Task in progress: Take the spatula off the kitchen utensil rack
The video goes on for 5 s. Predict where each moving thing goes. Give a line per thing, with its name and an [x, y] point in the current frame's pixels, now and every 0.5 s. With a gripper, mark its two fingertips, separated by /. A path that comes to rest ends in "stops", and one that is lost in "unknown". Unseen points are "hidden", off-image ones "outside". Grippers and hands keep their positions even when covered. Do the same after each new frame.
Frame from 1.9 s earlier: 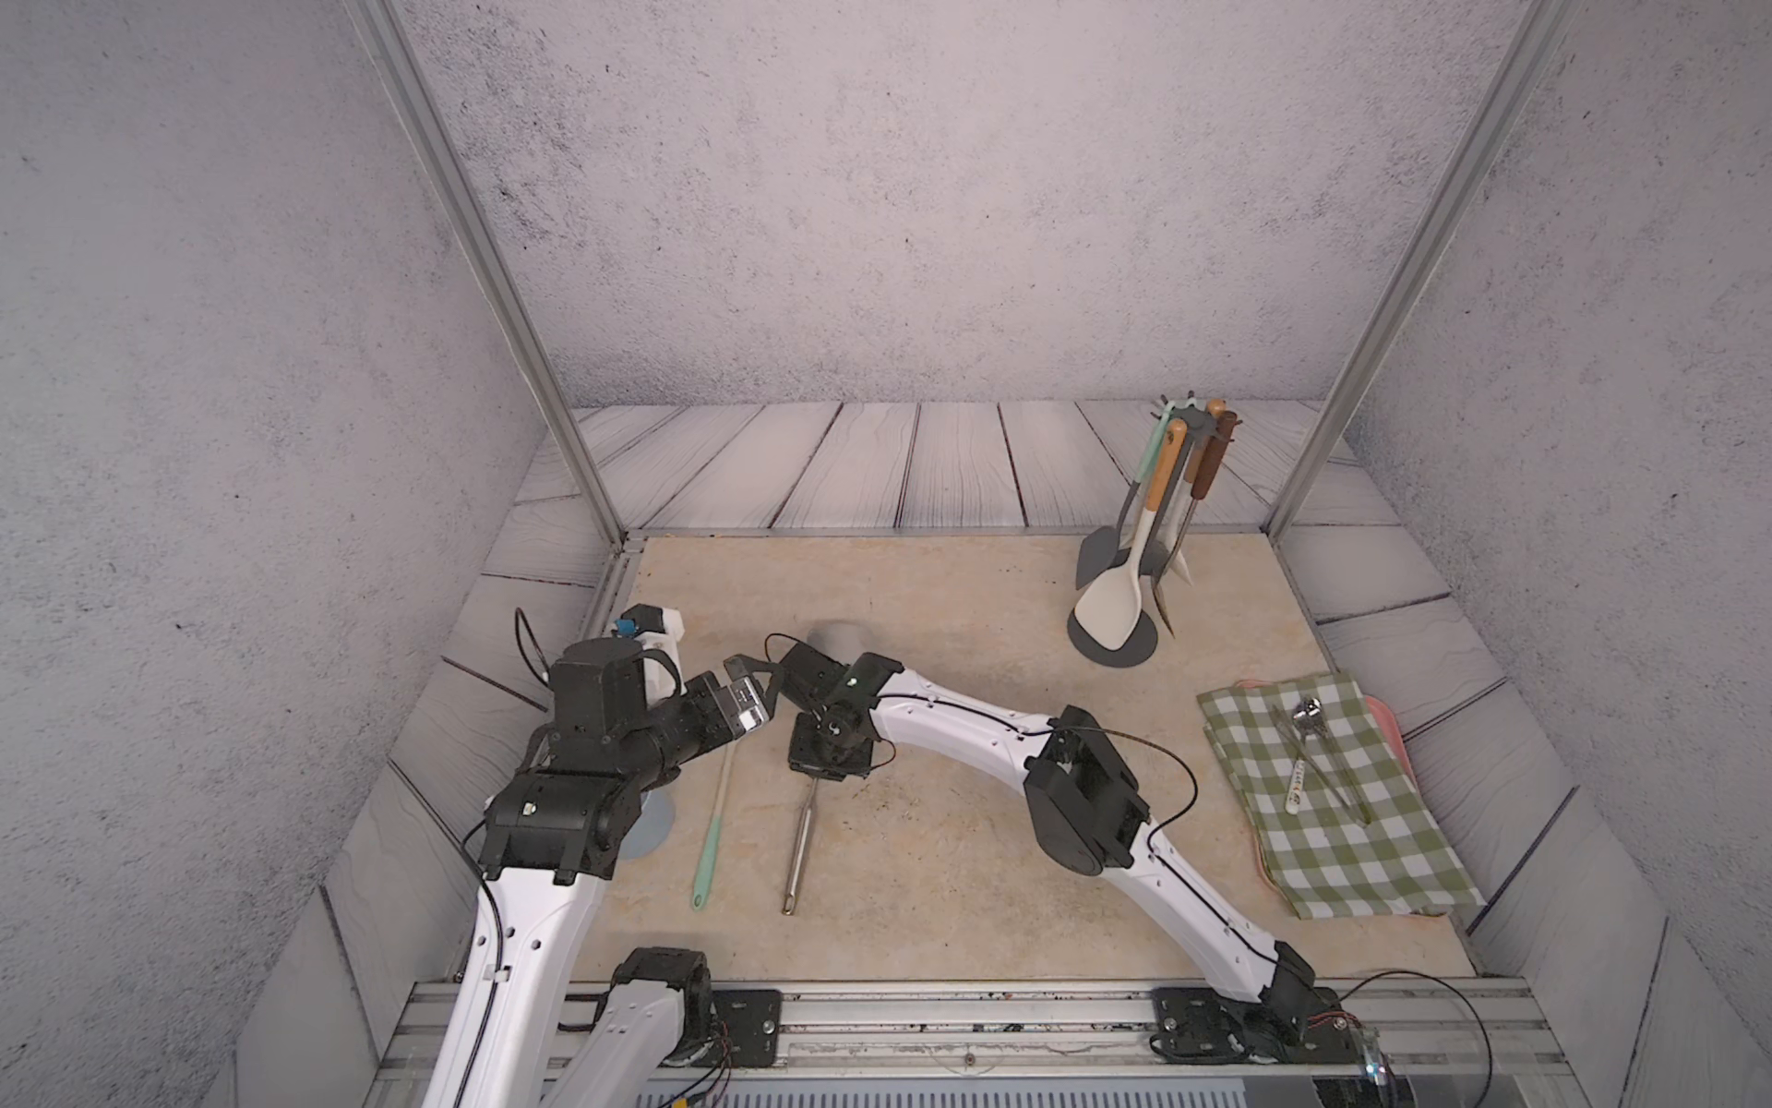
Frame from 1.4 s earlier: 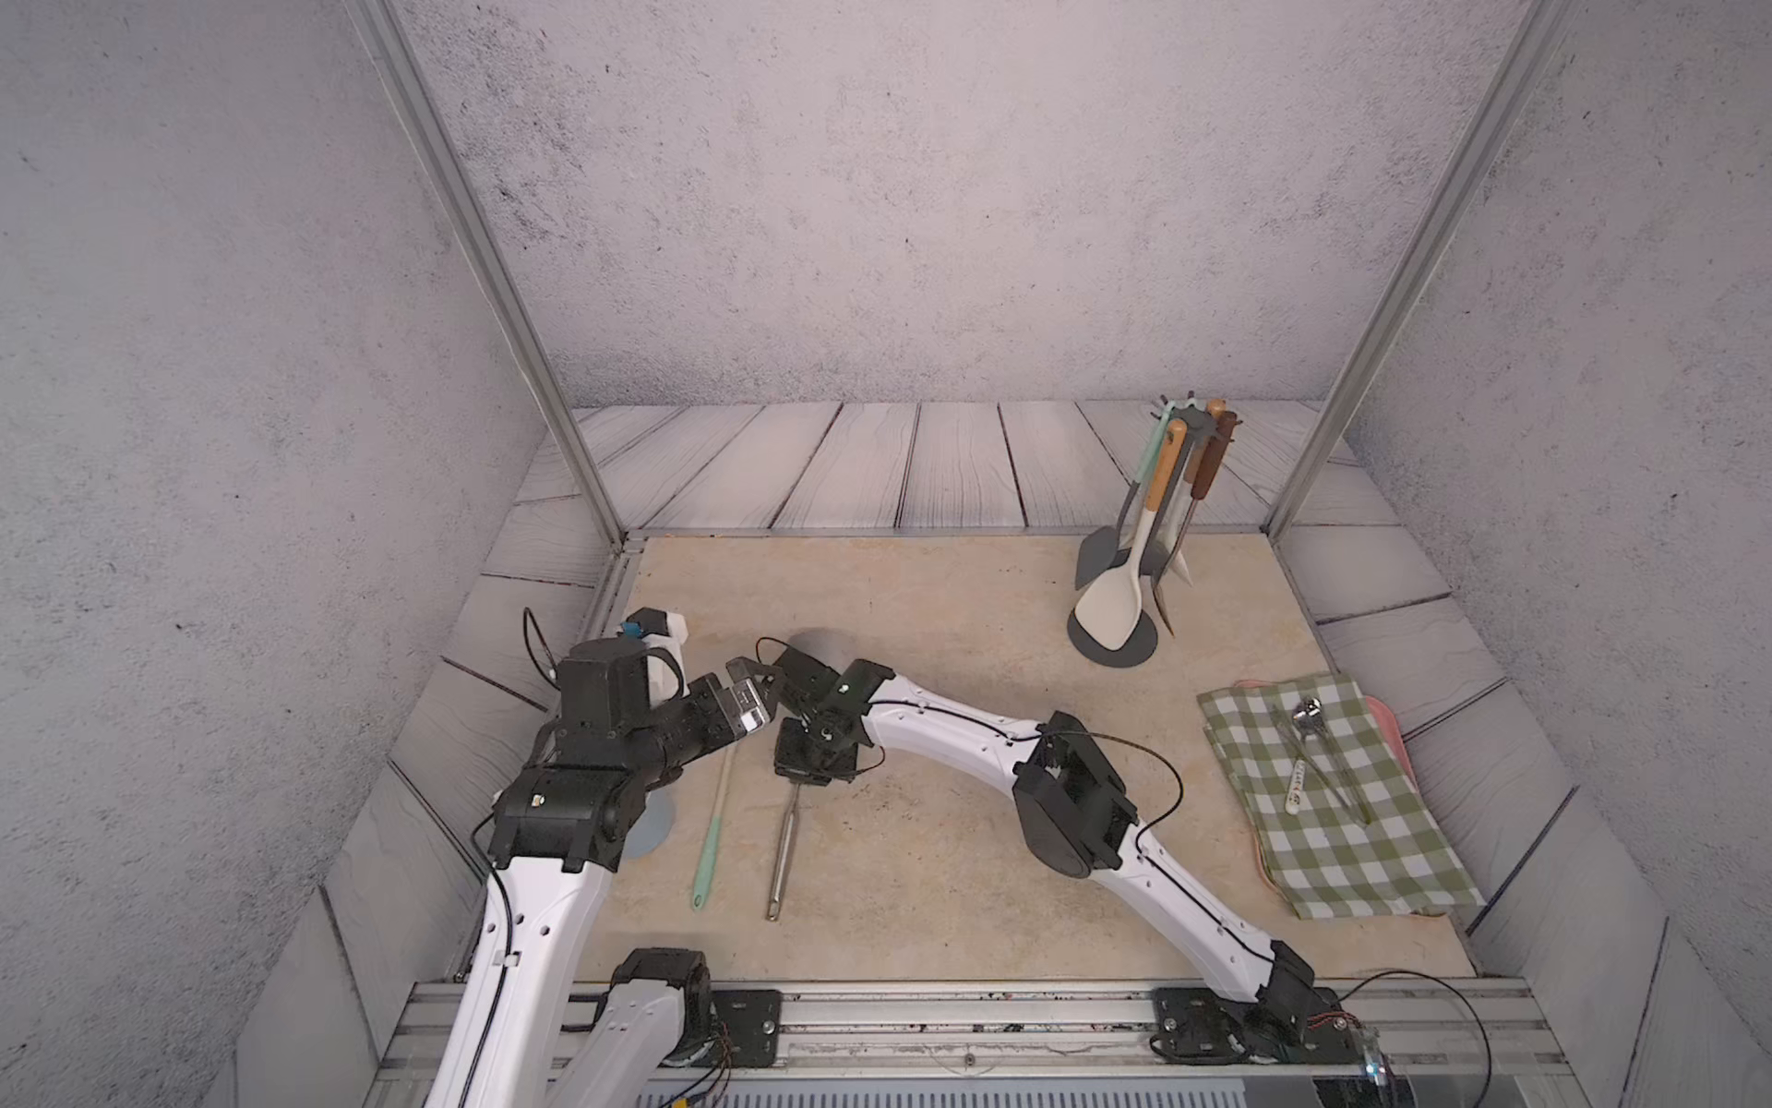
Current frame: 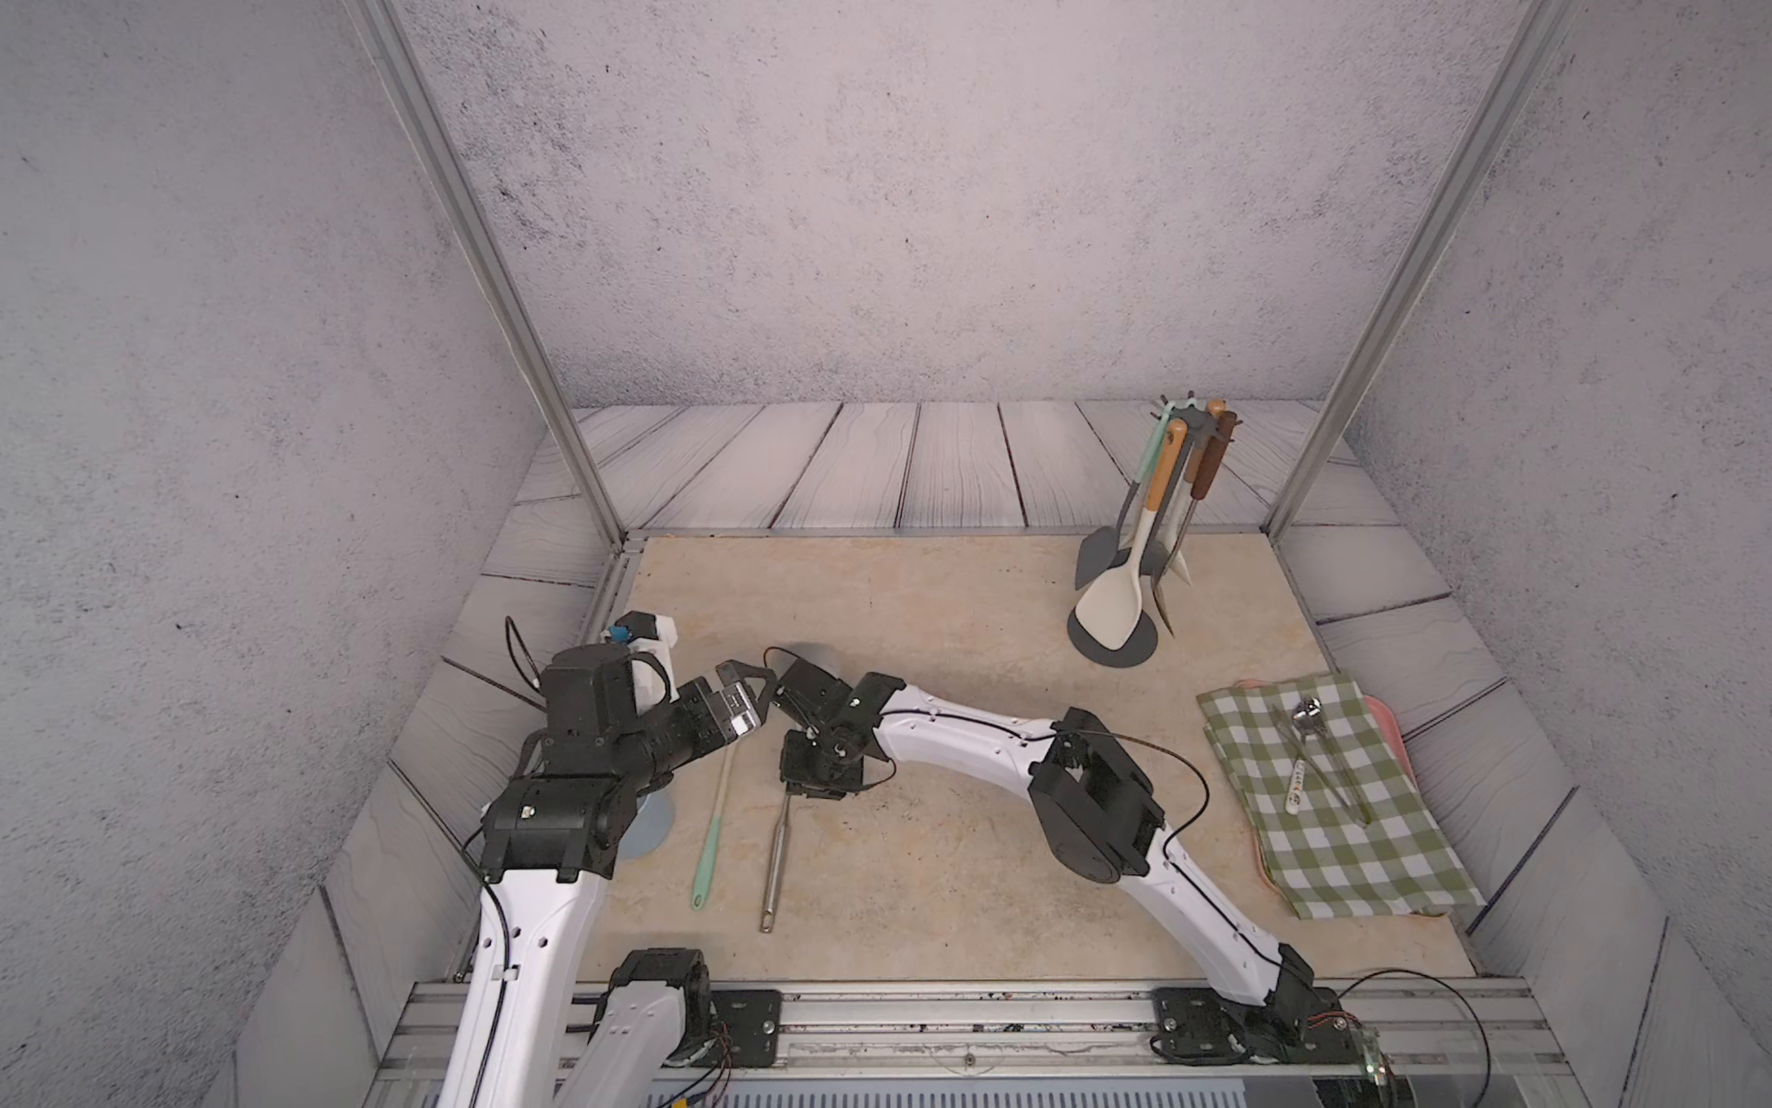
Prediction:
robot's left gripper: [713, 708]/[773, 677] [722, 692]/[778, 666] [765, 716]/[813, 687] [856, 729]/[910, 716] [876, 730]/[936, 743] stops
robot's right gripper: [783, 791]/[804, 794] [842, 752]/[888, 752] [935, 810]/[995, 786] [967, 797]/[1028, 764] [1052, 711]/[1123, 705] [1097, 588]/[1161, 597] [1128, 540]/[1165, 546] [1120, 531]/[1150, 531] [1127, 521]/[1155, 521] [1128, 516]/[1154, 514] [1121, 511]/[1143, 509]

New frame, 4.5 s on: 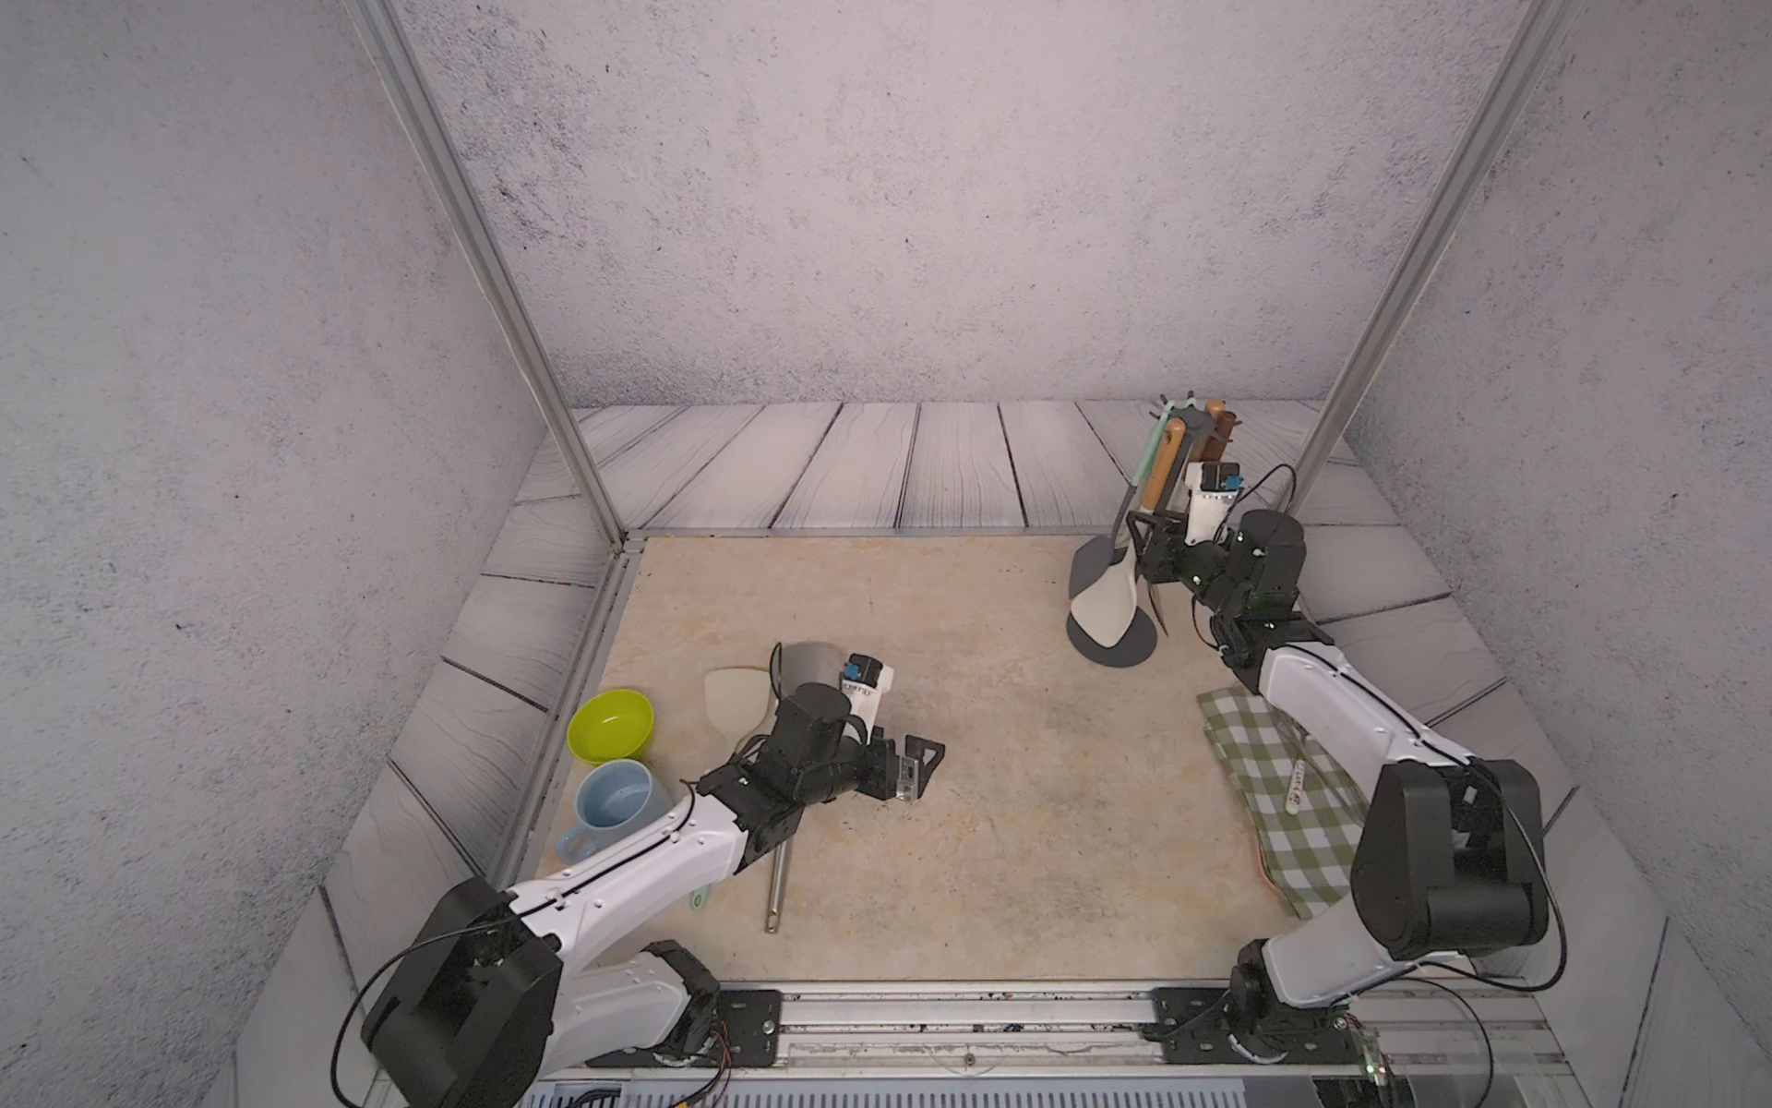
cream spatula with wooden handle: [1130, 543] [1128, 541] [1126, 547] [1124, 559] [1122, 571] [1100, 598] [1045, 675] [1011, 739] [992, 760] stops
robot's left gripper: [884, 735]/[943, 751] [886, 736]/[944, 752] [887, 737]/[946, 753] [889, 737]/[948, 753] [890, 738]/[949, 754] [891, 737]/[950, 754] [873, 716]/[934, 733] [831, 689]/[890, 681] [853, 633]/[900, 610] [879, 656]/[909, 639] [897, 654]/[906, 648]
robot's right gripper: [1128, 516]/[1154, 514] [1121, 511]/[1143, 509] [1122, 512]/[1131, 511] [1131, 530]/[1140, 528] [1125, 546]/[1133, 544] [1103, 559]/[1111, 555] [1015, 655]/[1021, 649] [980, 724]/[986, 716] [959, 739]/[964, 731] stops

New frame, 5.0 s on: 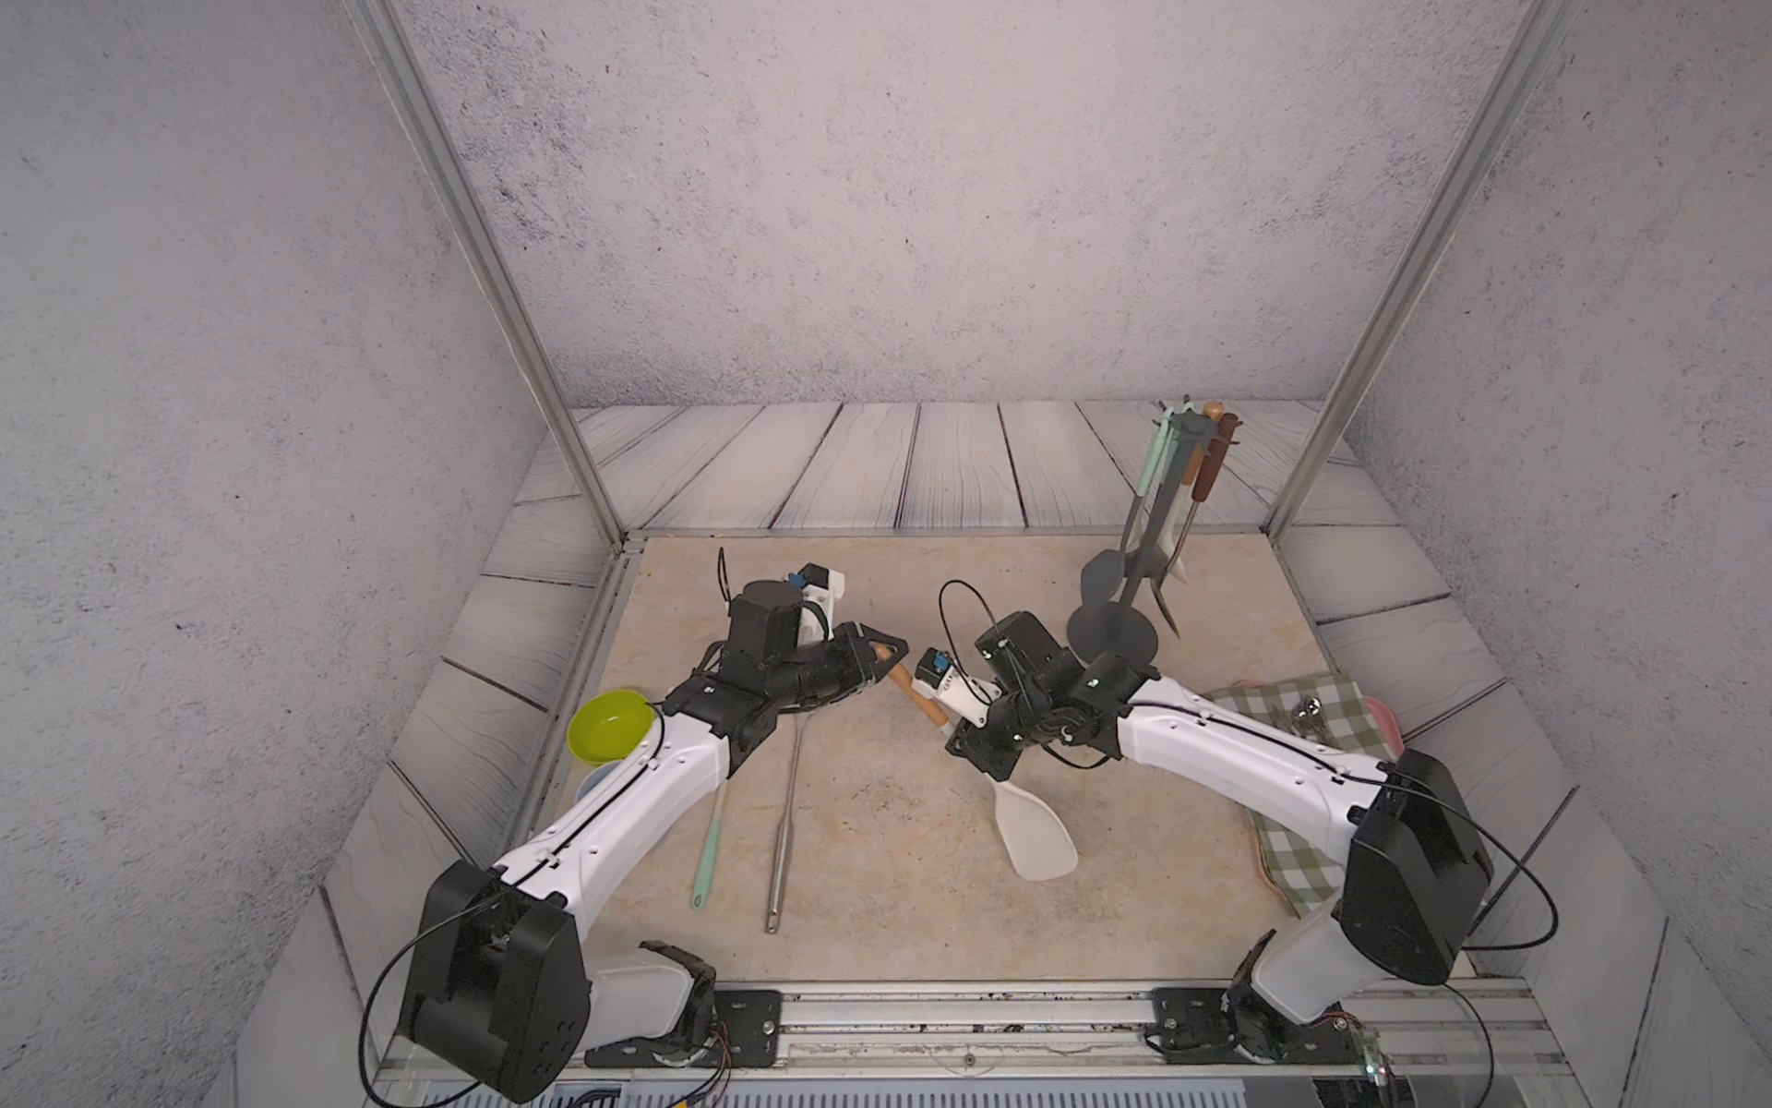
cream spatula with wooden handle: [986, 770] [975, 734] [969, 676] [966, 665] [964, 659] [966, 618] [973, 659] [952, 707] [904, 747] [881, 760] [867, 770]
robot's left gripper: [897, 654]/[906, 648] [872, 660]/[881, 650] [852, 667]/[855, 653] [845, 671]/[846, 657] [846, 673]/[845, 658] [848, 683]/[847, 667] [816, 733]/[823, 669] [717, 731]/[767, 683] [685, 747]/[745, 708] stops
robot's right gripper: [949, 748]/[954, 739] [963, 706]/[1006, 670] [954, 669]/[1005, 687] [960, 650]/[995, 688] [938, 643]/[970, 683] [936, 626]/[940, 633] [948, 648]/[956, 656] [937, 736]/[947, 740] [880, 763]/[891, 765] [860, 779]/[871, 780] [856, 782]/[867, 784]

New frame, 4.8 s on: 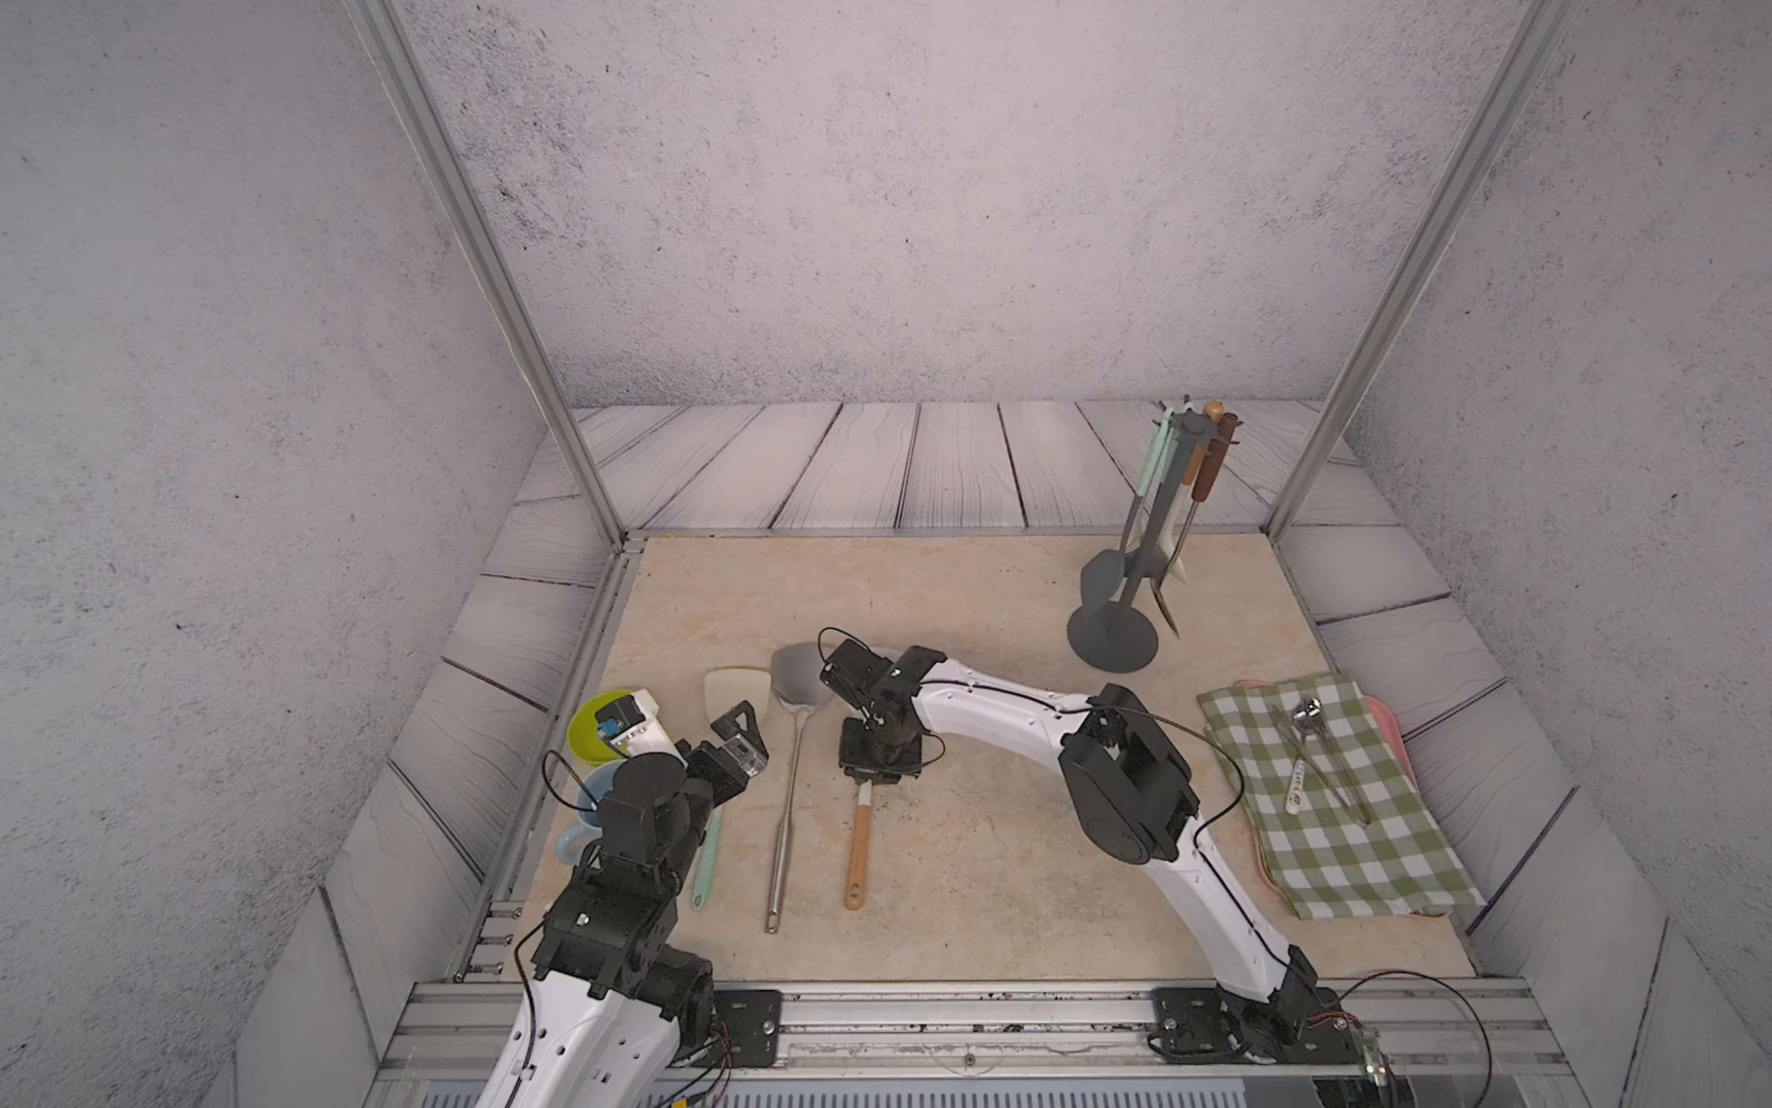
robot's left gripper: [687, 745]/[747, 707] [688, 745]/[749, 708] [689, 744]/[749, 707] [701, 737]/[760, 704] [733, 728]/[788, 701] [803, 734]/[861, 720] [884, 728]/[943, 742] stops
robot's right gripper: [856, 781]/[867, 783] [855, 785]/[869, 787] [847, 786]/[867, 789] [836, 768]/[896, 773] [892, 786]/[961, 776] [972, 783]/[1036, 751] [1061, 730]/[1127, 723] [1095, 632]/[1143, 637] [1120, 545]/[1146, 549] [1114, 532]/[1136, 535] [1114, 525]/[1133, 528]

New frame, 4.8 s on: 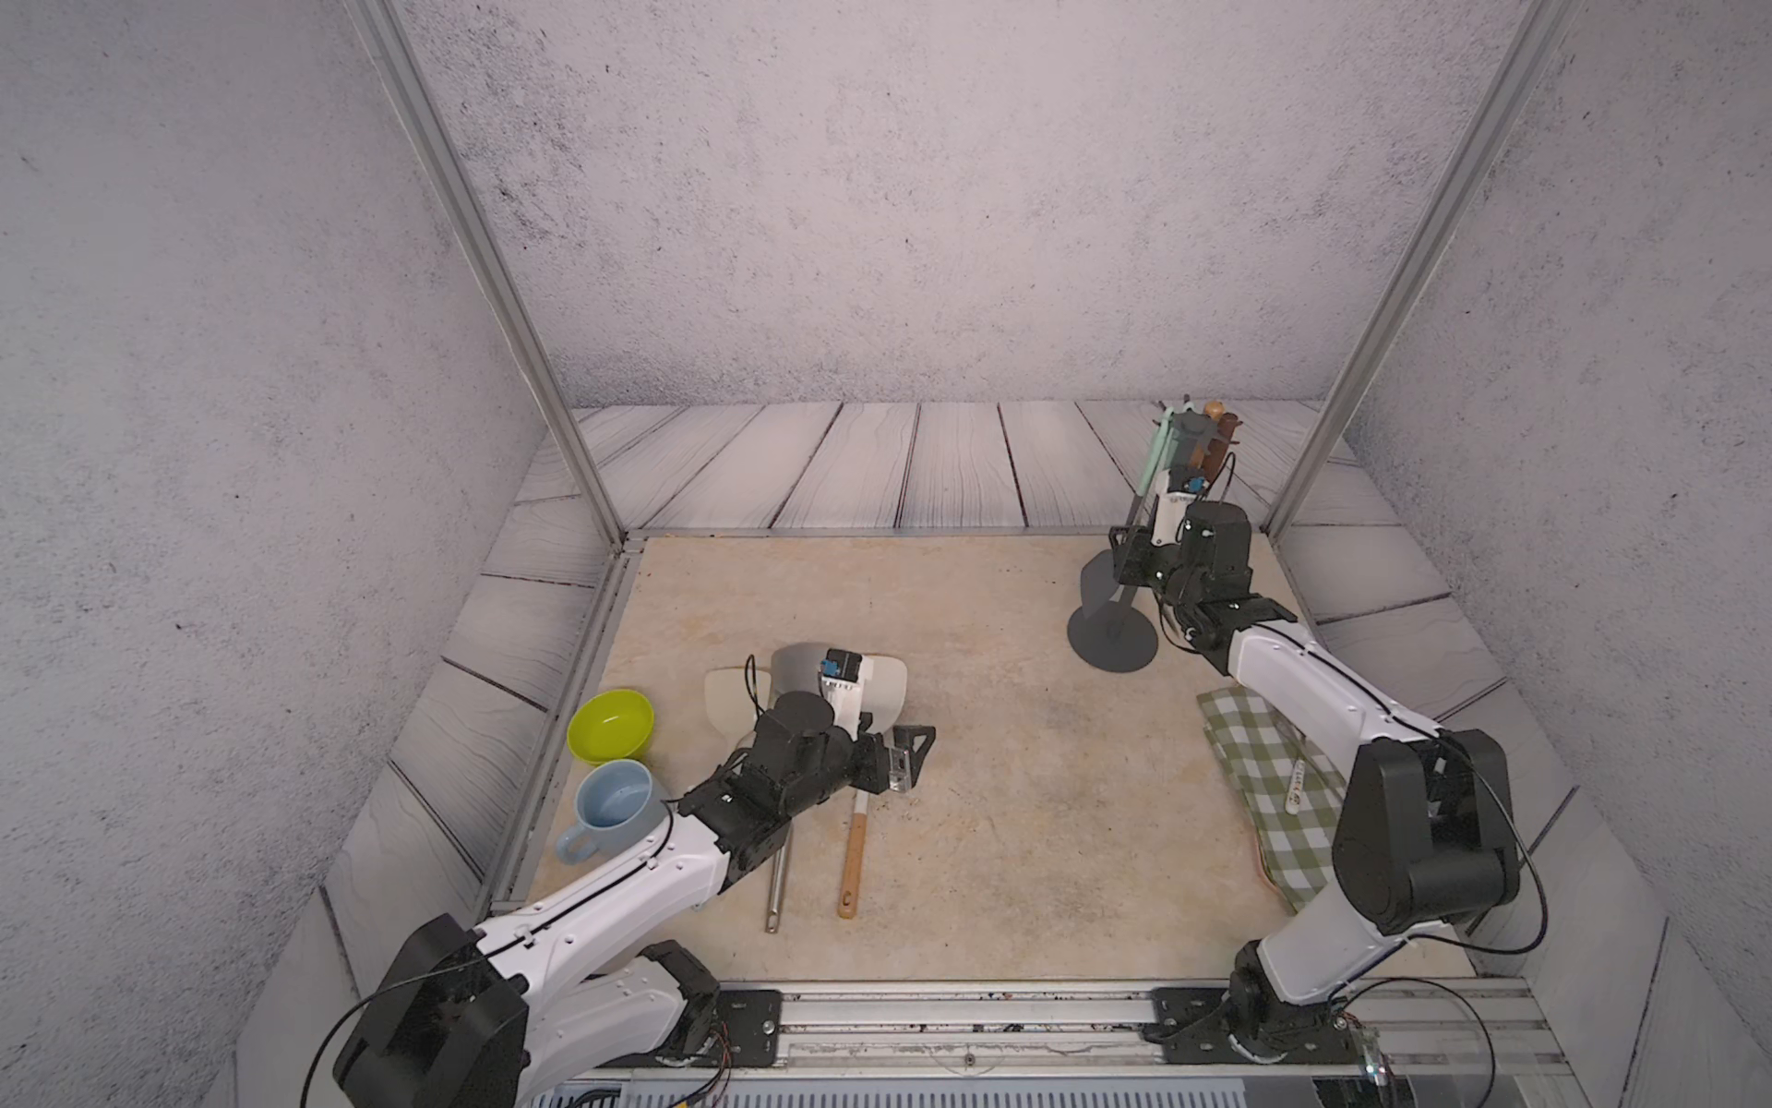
grey spatula with mint handle: [1124, 521] [1124, 518] [1121, 515] [1121, 518] [1121, 518] [1119, 513] [1118, 515] [1111, 507] [1095, 521] [1083, 534] [1041, 598]
robot's right gripper: [1112, 530]/[1132, 533] [1111, 521]/[1127, 523] [1102, 521]/[1126, 522] [1105, 528]/[1137, 532] [1102, 516]/[1135, 520] [1098, 508]/[1128, 512] [1107, 507]/[1139, 513] [1109, 504]/[1114, 504] [1097, 519]/[1102, 520] [1089, 510]/[1093, 509] [1048, 580]/[1051, 579]

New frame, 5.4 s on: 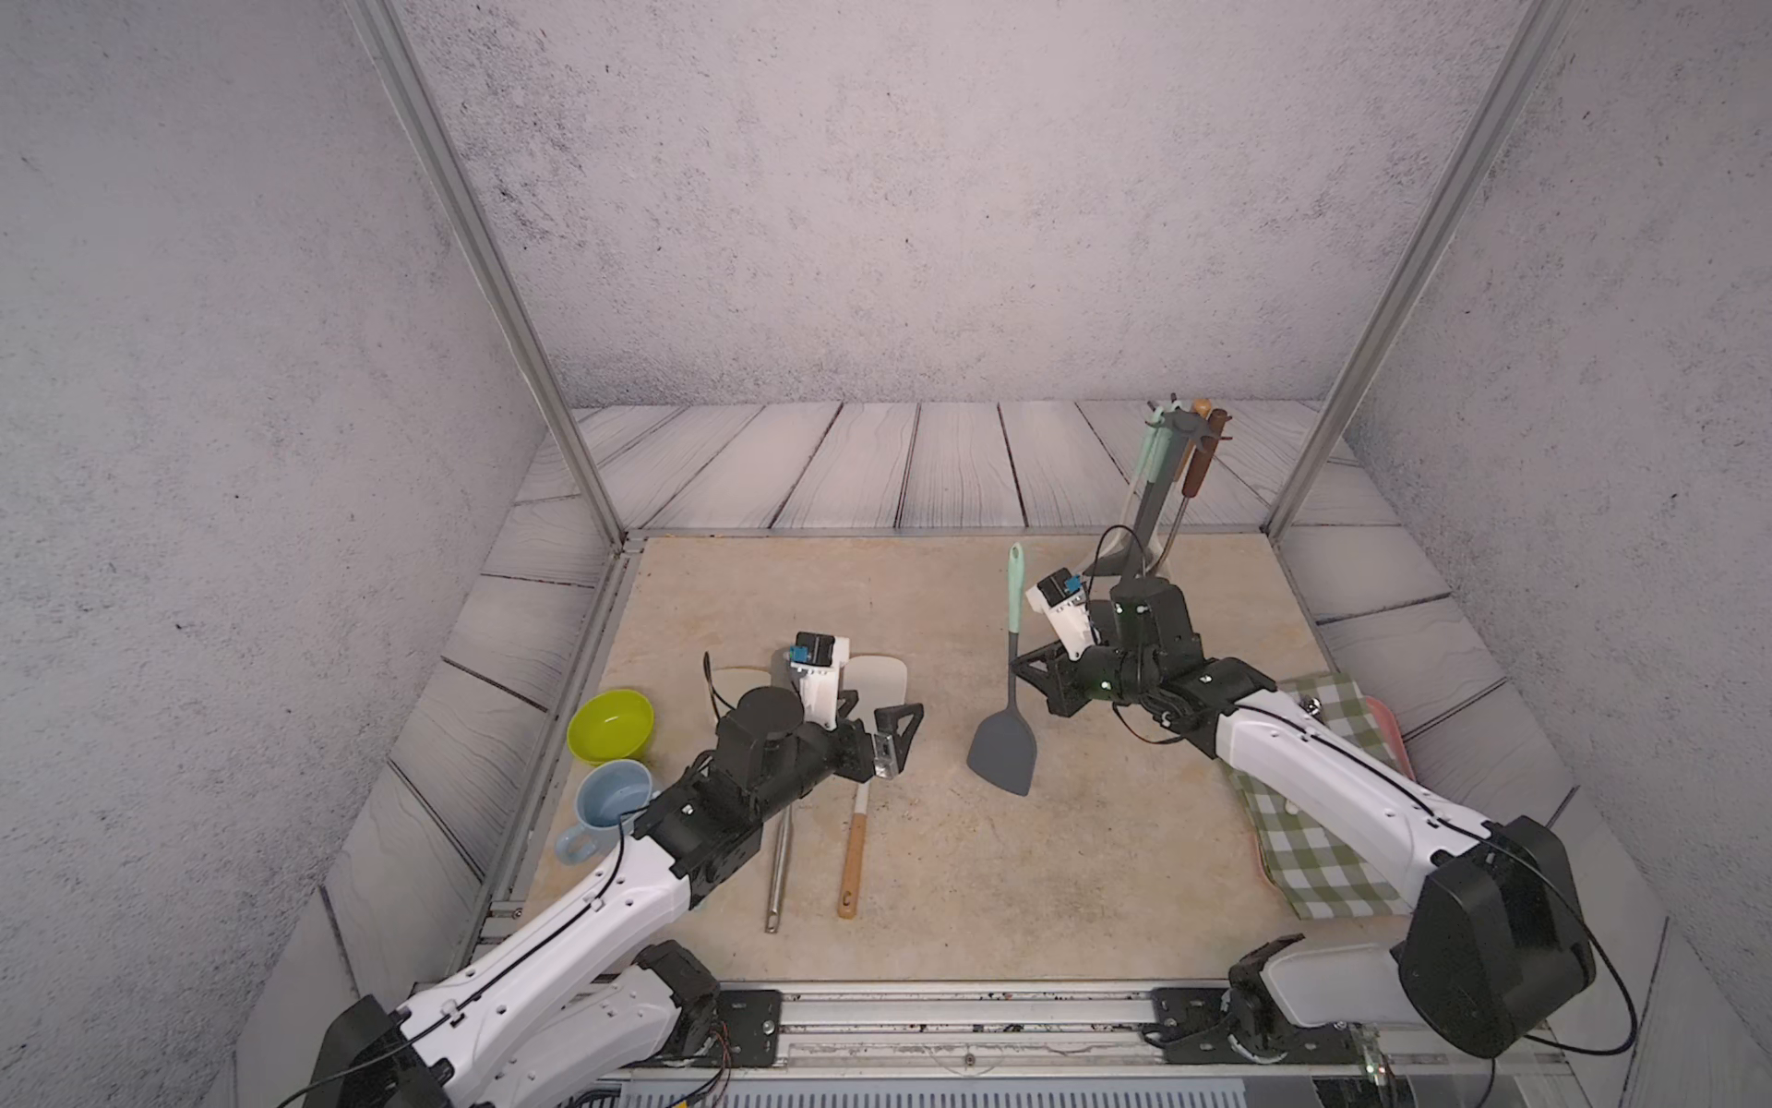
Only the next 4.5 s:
grey spatula with mint handle: [1008, 684] [1000, 698] [992, 705] [993, 714] [997, 715] [1000, 687] [1013, 645] [1013, 639] stops
robot's left gripper: [858, 696]/[921, 709] [926, 618]/[985, 620] [947, 607]/[999, 603] [947, 602]/[980, 595] [950, 606]/[960, 602] [905, 612]/[911, 603] [907, 611]/[907, 600] [908, 619]/[907, 608] [910, 623]/[907, 612] [908, 652]/[900, 604]
robot's right gripper: [1014, 666]/[1017, 664] [1001, 682]/[1004, 680] [992, 692]/[994, 690] [980, 696]/[983, 693] [981, 694]/[989, 687] [986, 671]/[1026, 662] [979, 654]/[1027, 675] [972, 624]/[1016, 650] [971, 610]/[986, 621] [981, 615]/[997, 624]

